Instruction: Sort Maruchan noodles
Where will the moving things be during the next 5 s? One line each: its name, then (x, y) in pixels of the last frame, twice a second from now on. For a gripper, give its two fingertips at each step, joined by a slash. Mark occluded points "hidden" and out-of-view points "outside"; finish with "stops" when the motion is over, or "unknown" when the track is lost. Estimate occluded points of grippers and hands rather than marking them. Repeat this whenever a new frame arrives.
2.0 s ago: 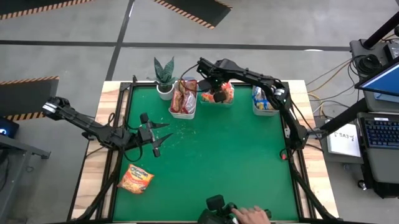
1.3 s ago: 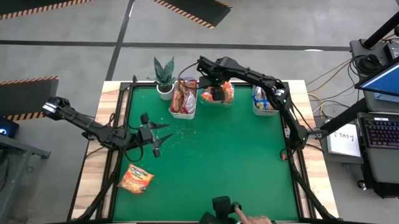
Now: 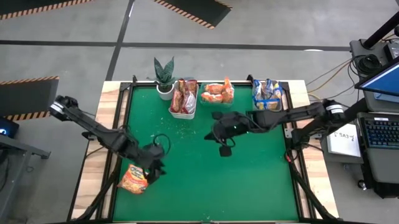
orange Maruchan noodle packet: (135, 179) (135, 179) (139, 182) (153, 189) (161, 177) (175, 161) stops
robot's left gripper: (165, 166)/(166, 172) (134, 181)/(138, 188) (146, 178)/(149, 185) (167, 161)/(167, 168) (157, 181)/(157, 185) (175, 154)/(175, 156) (167, 159)/(167, 159) (165, 157)/(165, 157) (166, 162)/(166, 162) (169, 163)/(169, 163) (169, 162)/(169, 162)
robot's right gripper: (204, 137)/(204, 137) (210, 149)/(210, 149) (211, 154)/(211, 154) (221, 153)/(221, 153) (220, 152)/(220, 152) (216, 146)/(216, 146) (212, 149)/(213, 148) (200, 151)/(205, 148) (193, 152)/(198, 150) (189, 154)/(194, 151) (182, 158)/(186, 154)

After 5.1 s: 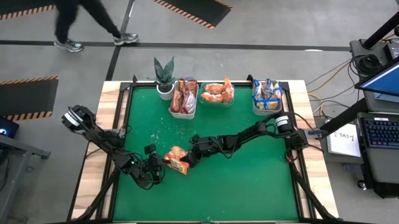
orange Maruchan noodle packet: (178, 160) (178, 160) (185, 153) (203, 123) (218, 87) (223, 82) (224, 86) (224, 89) stops
robot's left gripper: (169, 162)/(169, 162) (170, 162)/(170, 162) (169, 161)/(169, 161) (164, 145)/(164, 145) (162, 137)/(162, 137) (160, 133)/(160, 133) stops
robot's right gripper: (180, 160)/(184, 155) (180, 157)/(181, 156) (187, 156)/(187, 155) (205, 126)/(205, 125) (223, 85)/(224, 84) (226, 80)/(227, 79) (223, 88)/(224, 87) (219, 94)/(220, 93) (220, 87)/(224, 84) (219, 84)/(219, 83) (220, 79)/(220, 79)

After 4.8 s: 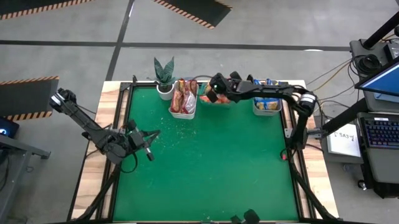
robot's left gripper: (160, 131)/(160, 131) (153, 133)/(153, 133) (144, 126)/(144, 126) (147, 129)/(147, 129) (149, 131)/(149, 131) (148, 128)/(148, 128) (153, 121)/(153, 121) stops
robot's right gripper: (219, 83)/(219, 83) (220, 103)/(220, 103) (238, 119)/(238, 119) (247, 121)/(247, 121) (252, 123)/(252, 123) (254, 122)/(254, 122) (254, 122)/(254, 122) (253, 123)/(253, 123) stops

